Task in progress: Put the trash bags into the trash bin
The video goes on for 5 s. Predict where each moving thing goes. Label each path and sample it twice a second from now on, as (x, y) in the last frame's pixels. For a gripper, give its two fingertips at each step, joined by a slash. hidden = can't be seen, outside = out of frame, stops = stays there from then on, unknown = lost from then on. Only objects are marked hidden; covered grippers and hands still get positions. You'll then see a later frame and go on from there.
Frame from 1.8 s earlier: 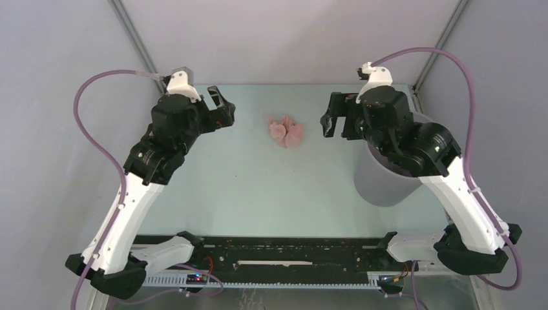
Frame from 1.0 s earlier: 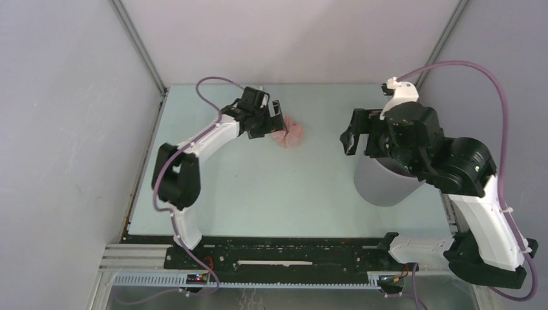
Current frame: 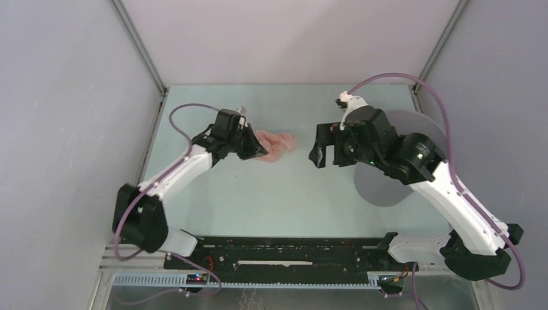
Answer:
pink plastic trash bag: (272, 145) (271, 151) (271, 158) (273, 162) (275, 163) (280, 159) (284, 156) (291, 162) (300, 170) (312, 177) (309, 177)
robot's left gripper: (266, 152)/(266, 152) (264, 158)/(264, 158) (265, 166)/(265, 166) (262, 170)/(262, 170) (260, 173)/(260, 173) (249, 177)/(249, 177) (244, 177)/(245, 177) (241, 167)/(261, 162) (266, 170)/(286, 168) (288, 182)/(299, 182) (299, 195)/(313, 199)
robot's right gripper: (312, 156)/(338, 151) (281, 161)/(304, 155) (286, 161)/(304, 156) (294, 167)/(309, 163) (297, 164)/(298, 164) (340, 147)/(340, 147) (334, 151)/(334, 151) (322, 154)/(322, 154) (315, 152)/(315, 152) stops

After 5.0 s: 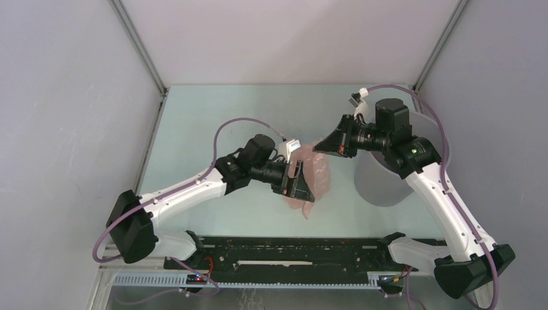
pink plastic trash bag: (308, 176) (312, 171) (310, 172) (271, 125) (270, 167) (264, 159) (255, 144) (267, 144) (279, 137) (273, 138) (267, 140)
robot's left gripper: (300, 195)/(313, 199) (297, 200)/(310, 206) (294, 197)/(295, 197) (257, 109)/(257, 109) (253, 200)/(253, 200) (247, 136)/(247, 136) (240, 118)/(240, 118) (251, 114)/(251, 114) (260, 112)/(260, 112) (259, 109)/(259, 109) (253, 113)/(253, 113)
robot's right gripper: (314, 148)/(314, 148) (317, 144)/(317, 144) (318, 144)/(318, 144) (309, 113)/(309, 113) (305, 178)/(305, 178) (308, 139)/(308, 139) (316, 137)/(329, 139) (305, 149)/(320, 151) (296, 146)/(312, 156) (289, 146)/(301, 156) (285, 143)/(298, 151)

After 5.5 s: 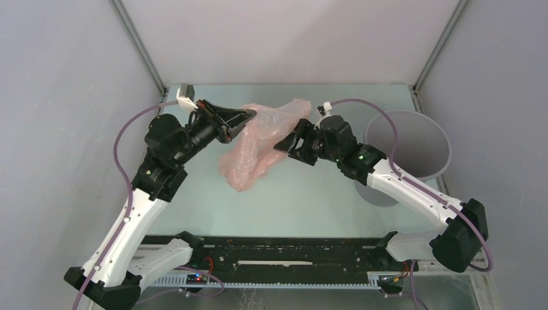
pink plastic trash bag: (261, 142) (270, 146) (279, 151) (264, 128) (263, 152) (263, 157) (254, 166) (245, 163) (249, 161) (262, 167) (271, 173)
robot's left gripper: (255, 111)/(255, 111) (216, 122)/(216, 122) (230, 137)/(230, 137) (229, 151)/(229, 151) (225, 137)/(225, 137) (228, 134)/(228, 134) (232, 137)/(232, 137) (237, 127)/(237, 127) (247, 107)/(247, 107) (248, 124)/(248, 124) (223, 197)/(223, 197)
robot's right gripper: (276, 147)/(289, 154) (306, 159)/(306, 159) (307, 148)/(307, 148) (306, 146)/(306, 146) (300, 160)/(300, 160) (289, 164)/(299, 162) (291, 151)/(300, 154) (311, 156)/(317, 157) (313, 152)/(319, 152) (316, 153)/(323, 153) (304, 161)/(311, 161)

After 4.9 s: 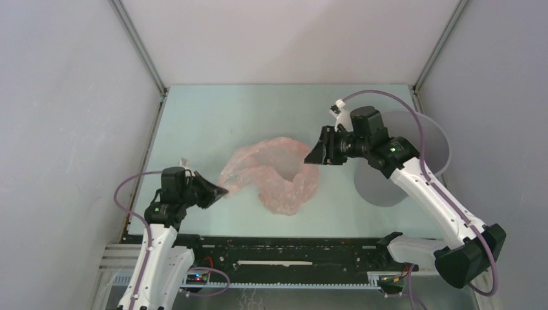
pink plastic trash bag: (274, 173) (266, 172) (260, 170) (260, 169) (259, 166) (263, 178) (254, 183) (246, 183) (244, 182) (257, 168) (277, 163)
robot's left gripper: (226, 190)/(226, 190) (221, 203)/(221, 203) (222, 204)/(222, 204) (209, 198)/(223, 186) (193, 174)/(206, 157) (246, 150)/(257, 132) (263, 131)/(263, 131) (247, 141)/(263, 131) (238, 167)/(248, 164) (261, 147)/(261, 147) (275, 163)/(275, 163)
robot's right gripper: (306, 160)/(312, 160) (286, 159)/(302, 162) (266, 152)/(276, 155) (258, 150)/(258, 150) (278, 153)/(278, 153) (272, 164)/(272, 164) (270, 173)/(274, 166) (287, 153)/(299, 147) (283, 161)/(294, 157) (292, 146)/(301, 150) (294, 137)/(301, 144)

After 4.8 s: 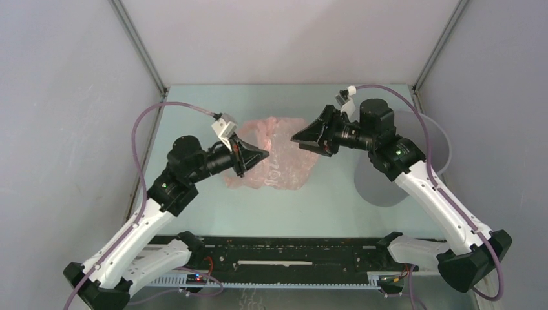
pink plastic trash bag: (271, 154) (276, 172) (271, 176) (269, 177) (269, 177) (269, 177) (276, 177) (282, 177) (285, 176) (286, 175) (280, 129)
robot's left gripper: (269, 152)/(269, 152) (274, 190)/(274, 190) (272, 185)/(272, 185) (273, 182)/(273, 182) (272, 184)/(272, 184) (266, 187)/(273, 191) (215, 172)/(232, 162) (215, 202)/(234, 192) (228, 192)/(230, 191) (230, 188)/(230, 188) (232, 180)/(232, 180)
robot's right gripper: (293, 137)/(300, 144) (284, 150)/(294, 156) (276, 159)/(285, 163) (272, 156)/(283, 164) (268, 153)/(275, 160) (274, 155)/(274, 155) (287, 154)/(287, 154) (294, 151)/(294, 151) (295, 153)/(295, 153) (294, 150)/(294, 150) (300, 136)/(300, 136)

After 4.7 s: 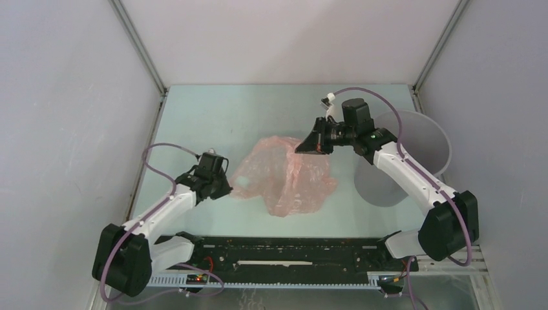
pink plastic trash bag: (286, 175) (275, 91) (257, 133) (263, 100) (261, 115) (258, 146) (282, 73) (256, 163) (261, 159) (264, 154) (265, 147)
robot's left gripper: (229, 191)/(229, 191) (234, 97)/(234, 97) (236, 185)/(236, 185) (229, 81)/(229, 81) (241, 181)/(241, 181) (239, 120)/(239, 120) (238, 152)/(238, 152) (238, 166)/(238, 166) (248, 151)/(248, 151) (254, 140)/(254, 140) (273, 136)/(273, 136)
robot's right gripper: (297, 150)/(297, 150) (290, 79)/(290, 79) (293, 156)/(293, 156) (292, 81)/(292, 81) (293, 161)/(293, 161) (289, 120)/(289, 120) (301, 144)/(301, 144) (291, 149)/(291, 149) (295, 151)/(303, 152) (281, 163)/(293, 158) (260, 156)/(277, 147)

